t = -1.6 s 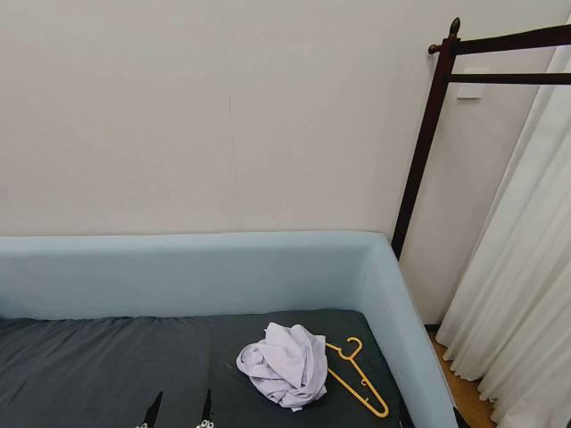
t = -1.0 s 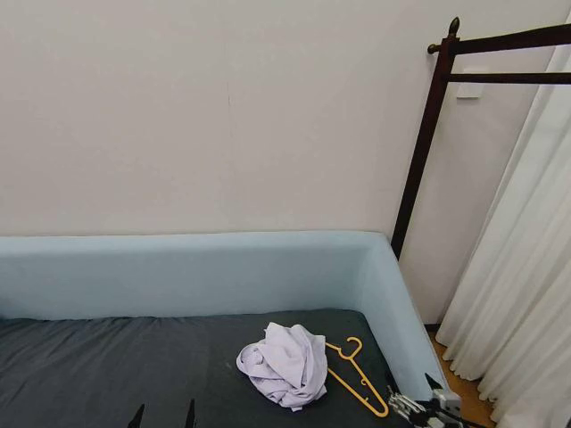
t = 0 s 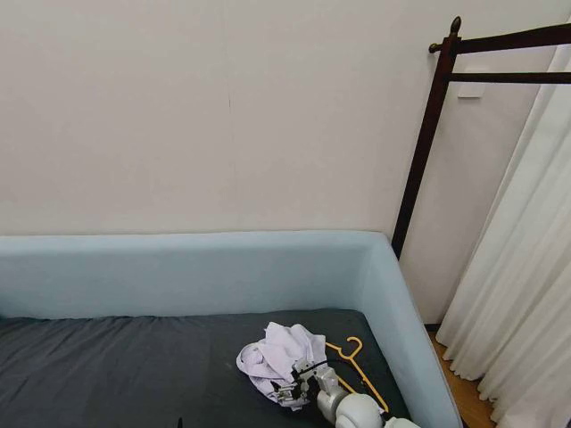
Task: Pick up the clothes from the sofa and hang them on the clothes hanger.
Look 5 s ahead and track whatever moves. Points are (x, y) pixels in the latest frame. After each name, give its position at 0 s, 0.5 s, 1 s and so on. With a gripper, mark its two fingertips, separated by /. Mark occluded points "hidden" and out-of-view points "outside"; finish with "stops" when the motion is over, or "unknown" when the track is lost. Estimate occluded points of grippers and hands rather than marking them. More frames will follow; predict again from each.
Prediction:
lavender shirt: (285, 366) (285, 365) (280, 353) (270, 325) (245, 309) (214, 318) (244, 360) (256, 372) stops
robot's left gripper: outside/(177, 424) outside/(171, 420) outside/(171, 418) outside/(169, 415) (120, 424)/(168, 408) outside/(163, 411) outside/(164, 422) outside/(169, 420) outside/(165, 419) outside/(161, 425) outside/(158, 425)
robot's right gripper: (297, 362)/(274, 379) (296, 366)/(281, 378) (294, 366)/(292, 368) (286, 343)/(286, 343) (245, 224)/(245, 224) (233, 205)/(233, 205) (273, 303)/(273, 303) (308, 308)/(302, 315) (319, 318)/(297, 325) (299, 359)/(270, 354) (284, 368)/(256, 355)

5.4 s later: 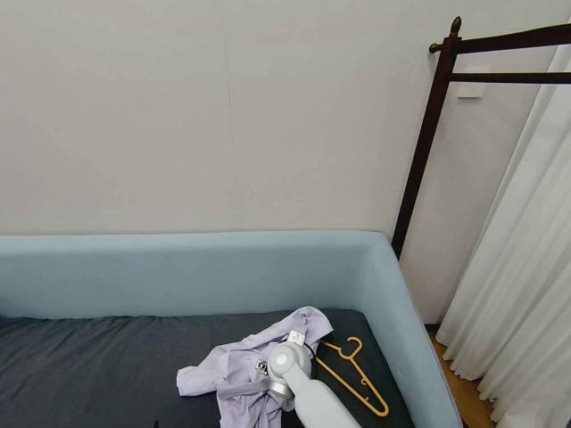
lavender shirt: (256, 372) (256, 372) (256, 372) (255, 366) (251, 341) (235, 281) (221, 282) (235, 343) (244, 380) stops
robot's left gripper: outside/(153, 426) outside/(152, 421) outside/(157, 422) outside/(158, 414) (114, 413)/(160, 398) (110, 406)/(156, 389) (105, 400)/(152, 382) (104, 409)/(151, 392) (102, 424)/(150, 406) (109, 424)/(156, 407) (112, 422)/(158, 406)
robot's right gripper: (292, 383)/(265, 369) (285, 386)/(265, 378) (284, 381)/(279, 379) (244, 348)/(244, 348) (246, 264)/(246, 264) (221, 197)/(221, 197) (223, 173)/(223, 174) (246, 268)/(246, 269) (270, 339)/(270, 339) (275, 347)/(275, 351) (286, 319)/(282, 342)

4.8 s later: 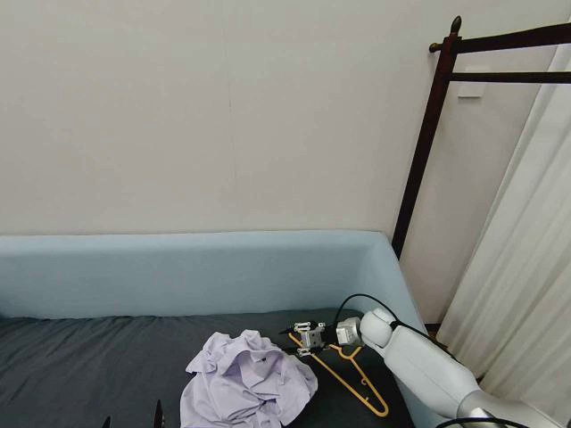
robot's left gripper: (110, 422)/(156, 405) (117, 420)/(163, 406) (121, 420)/(167, 407) (122, 423)/(168, 411) (121, 423)/(167, 411) (121, 422)/(167, 410) (129, 412)/(173, 403) (155, 382)/(189, 379) (184, 374)/(212, 378) (203, 361)/(230, 365) (213, 361)/(238, 364)
robot's right gripper: (283, 333)/(284, 347) (311, 324)/(288, 339) (325, 384)/(302, 383) (322, 400)/(300, 388) (304, 400)/(292, 393) (300, 394)/(299, 394) (304, 365)/(304, 365) (306, 353)/(306, 353) (294, 349)/(294, 349) (301, 346)/(300, 346) (299, 342)/(299, 343)

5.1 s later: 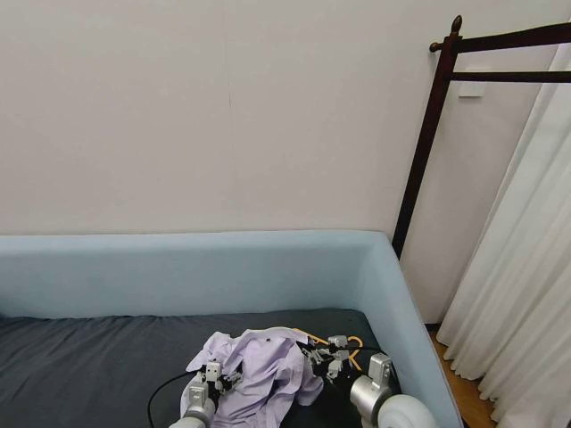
lavender shirt: (251, 378) (251, 377) (251, 376) (257, 342) (263, 308) (279, 259) (257, 245) (243, 290) (246, 330) (249, 371) (249, 380)
robot's left gripper: (215, 361)/(239, 364) (225, 360)/(235, 361) (229, 359)/(229, 359) (208, 319)/(209, 319) (207, 220)/(207, 220) (197, 173)/(197, 173) (157, 186)/(157, 186) (148, 192)/(148, 192) (178, 267)/(178, 267) (197, 312)/(197, 312) (206, 311)/(206, 311)
robot's right gripper: (300, 342)/(300, 342) (304, 341)/(304, 341) (305, 341)/(305, 341) (320, 308)/(320, 308) (326, 233)/(326, 234) (333, 167)/(333, 167) (325, 171)/(325, 171) (332, 182)/(331, 183) (301, 282)/(301, 282) (298, 320)/(297, 320) (308, 322)/(304, 323)

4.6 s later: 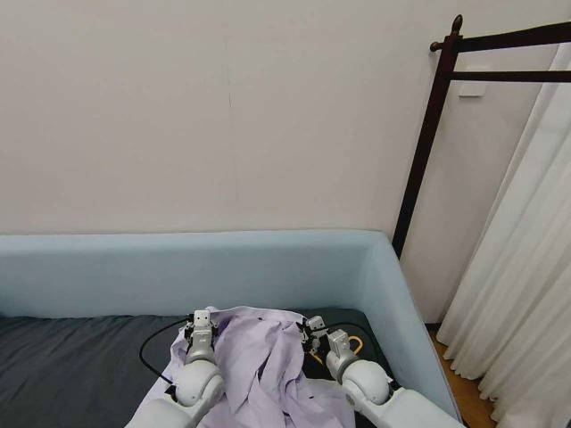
yellow clothes hanger: (342, 368) (342, 368) (342, 368) (342, 368) (342, 368) (342, 365) (346, 350) (350, 312) (314, 358) (286, 361) (287, 350)
robot's left gripper: (202, 314)/(202, 314) (206, 310)/(206, 310) (212, 312)/(212, 312) (216, 316)/(216, 316) (215, 318)/(215, 318) (215, 317)/(216, 317) (213, 317)/(213, 317) (212, 313)/(213, 313) (216, 304)/(216, 305) (219, 308)/(219, 308) (224, 311)/(224, 311)
robot's right gripper: (299, 323)/(299, 323) (316, 330)/(308, 334) (356, 351)/(337, 359) (374, 362)/(352, 370) (373, 366)/(358, 372) (363, 374)/(361, 375) (366, 355)/(365, 355) (374, 317)/(372, 317) (355, 358)/(354, 359) (317, 369)/(315, 370) (318, 354)/(317, 355)

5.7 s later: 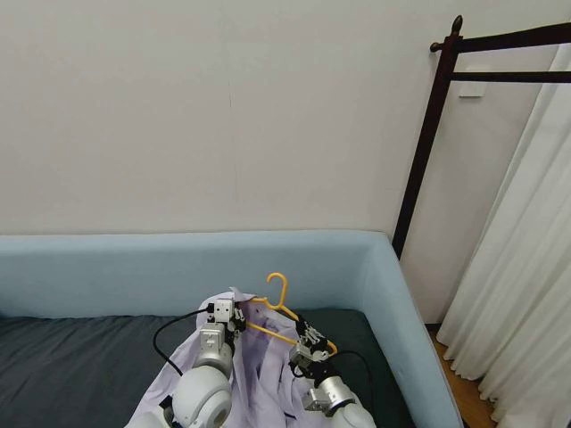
lavender shirt: (245, 373) (243, 369) (240, 367) (241, 362) (242, 361) (248, 360) stops
yellow clothes hanger: (272, 317) (260, 312) (255, 312) (266, 300) (270, 296) (282, 295) (287, 294) (287, 292) (287, 292) (285, 294) (284, 296)
robot's left gripper: (234, 300)/(235, 300) (236, 292)/(237, 292) (252, 297)/(252, 297) (248, 318)/(248, 318) (238, 335)/(244, 337) (227, 304)/(245, 329) (209, 252)/(222, 282) (242, 264)/(247, 290) (257, 274)/(261, 296) (259, 288)/(261, 297) (258, 296)/(259, 298)
robot's right gripper: (299, 318)/(298, 319) (287, 311)/(286, 312) (288, 309)/(287, 310) (294, 298)/(293, 299) (299, 290)/(298, 291) (311, 288)/(311, 290) (316, 286)/(315, 287) (318, 288)/(317, 289) (317, 285)/(316, 286) stops

